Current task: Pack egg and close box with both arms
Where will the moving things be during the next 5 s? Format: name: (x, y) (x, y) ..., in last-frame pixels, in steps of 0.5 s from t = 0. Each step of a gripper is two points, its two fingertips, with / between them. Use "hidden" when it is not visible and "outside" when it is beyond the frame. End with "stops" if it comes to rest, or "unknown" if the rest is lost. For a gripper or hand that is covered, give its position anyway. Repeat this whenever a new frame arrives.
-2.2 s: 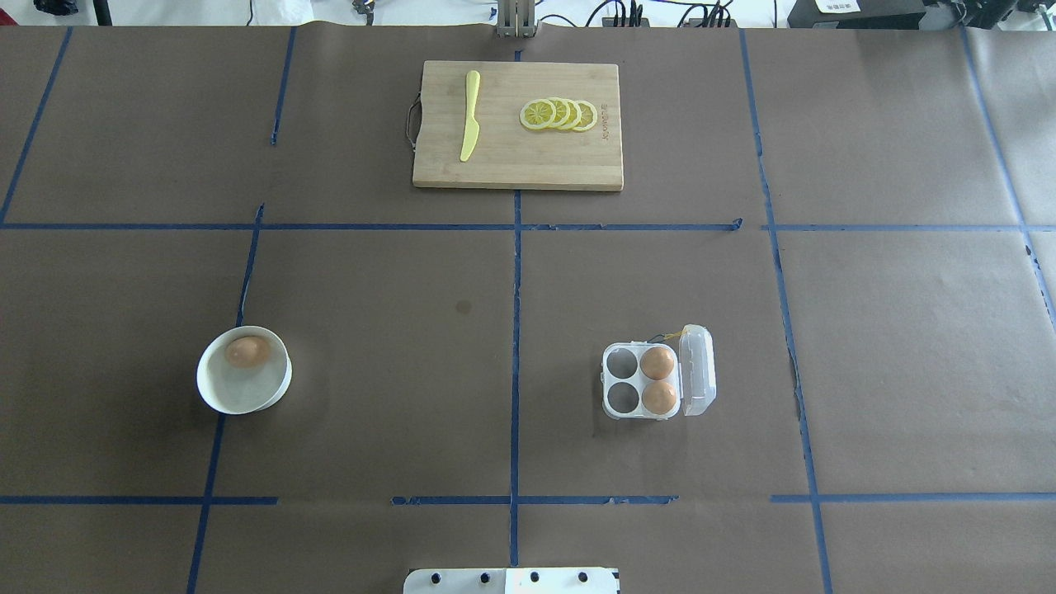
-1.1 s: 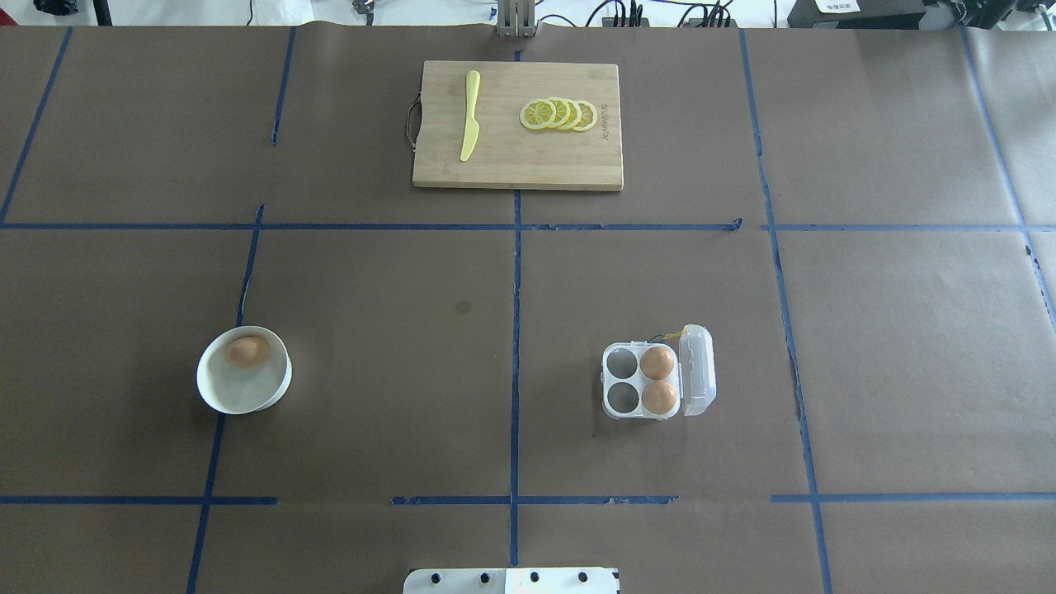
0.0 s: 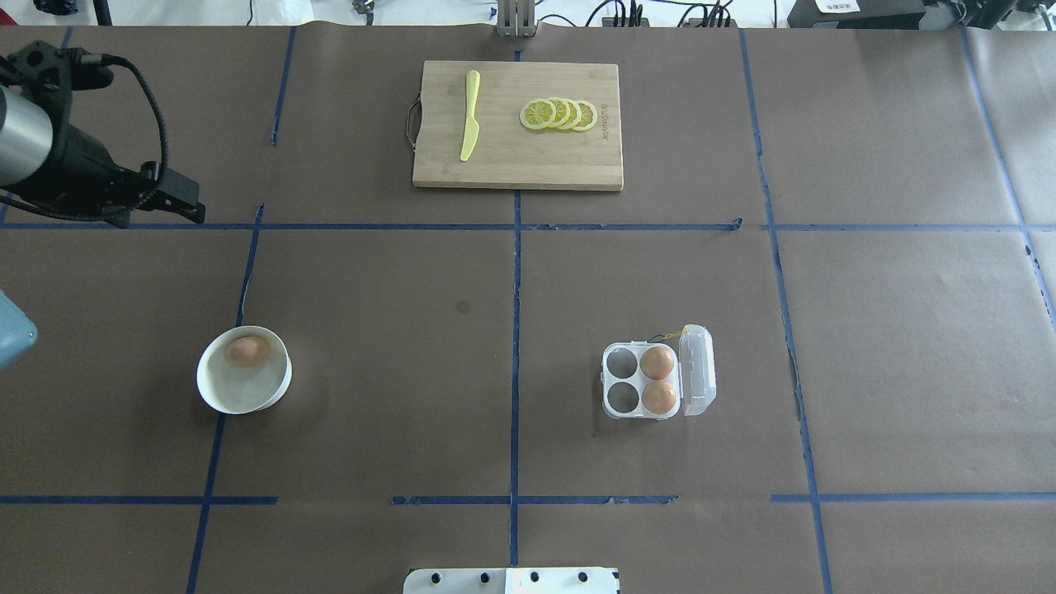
robot's left gripper: (133, 223)/(203, 219) (196, 316)/(262, 303) (198, 335)/(262, 321) (205, 355)/(265, 343) (214, 367)/(271, 356) (220, 369)/(276, 359) (225, 367)/(280, 357) (224, 366)/(276, 357) stops

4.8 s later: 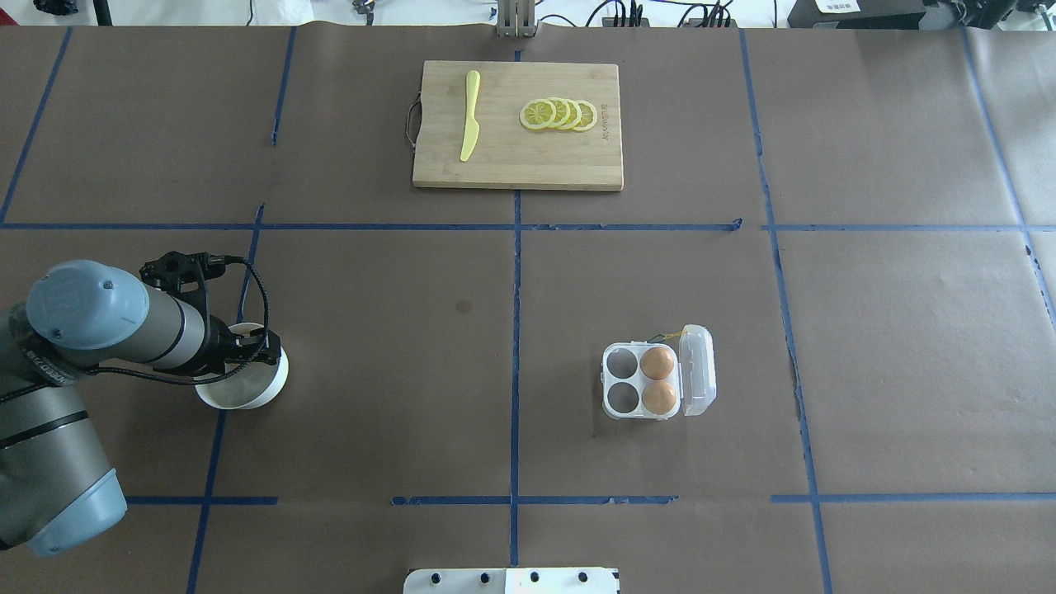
brown egg: hidden hidden (249, 332) (249, 332) hidden hidden hidden hidden (246, 310) (281, 305) (385, 295)
white bowl: (241, 366) (247, 361) (251, 350) (251, 350) (249, 350) (244, 347) stops
robot's left gripper: (225, 366)/(272, 357) (233, 363)/(265, 357) (247, 356)/(249, 356) (230, 358)/(270, 350) (219, 351)/(272, 342) (225, 343)/(277, 334) (231, 336)/(279, 328) (229, 327)/(272, 319) (217, 323)/(262, 315) (249, 317)/(296, 307) (413, 305)/(458, 291)

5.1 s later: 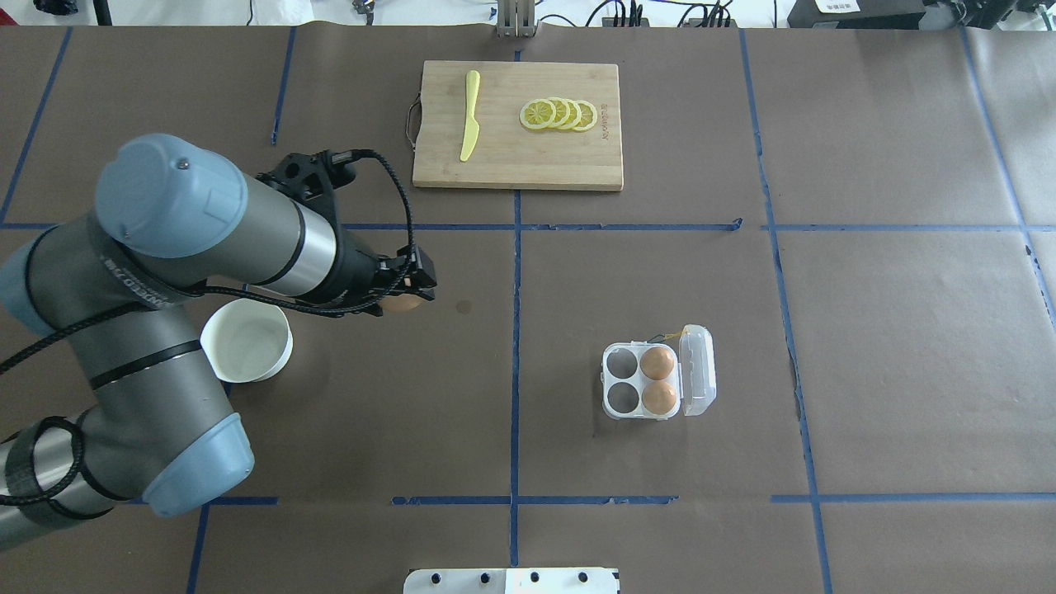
brown egg: (399, 294) (482, 318) (566, 342) (628, 361) stops
robot's left gripper: (432, 308)/(476, 293) (549, 355)/(590, 345) (600, 359)/(641, 351) (614, 377)/(655, 370) (609, 373)/(660, 364) (545, 310)/(603, 293) (450, 251)/(510, 235) (284, 125)/(351, 117) (148, 52)/(219, 59) (110, 33)/(182, 44) (89, 45)/(159, 63)
robot's right gripper: outside outside outside outside outside outside (1036, 211)/outside (904, 279)/(947, 286) (810, 344)/(810, 344) (730, 372)/(730, 372) (641, 362)/(641, 362)

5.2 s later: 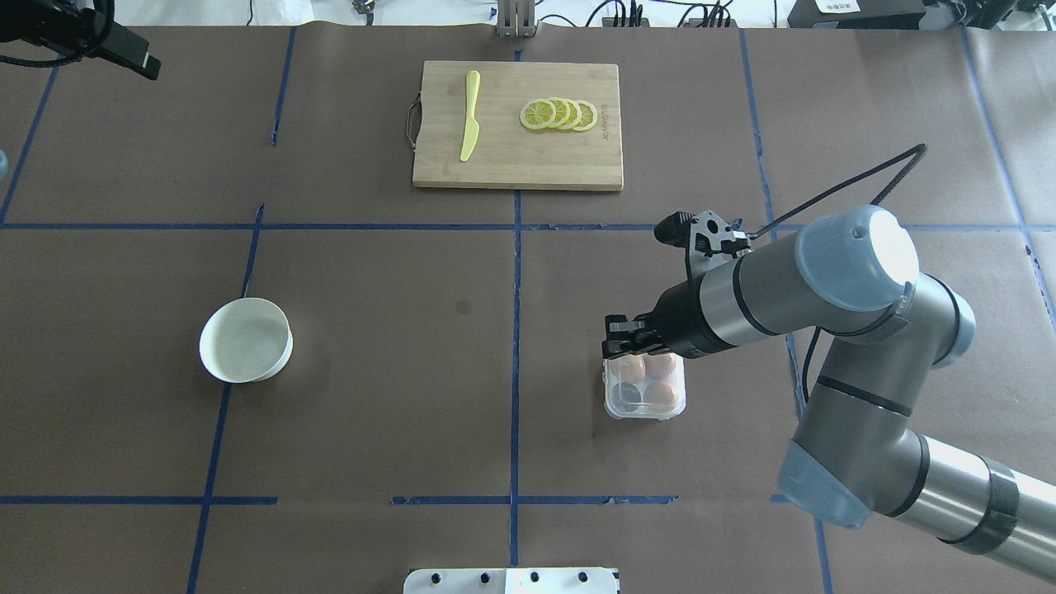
robot's left gripper: (82, 55)/(152, 73) (8, 94)/(79, 111) outside outside outside outside outside outside outside stops
robot's right gripper: (600, 350)/(600, 350) (521, 304)/(547, 310) (596, 175)/(658, 203) (821, 96)/(881, 119) (1021, 151)/outside outside outside outside outside outside outside

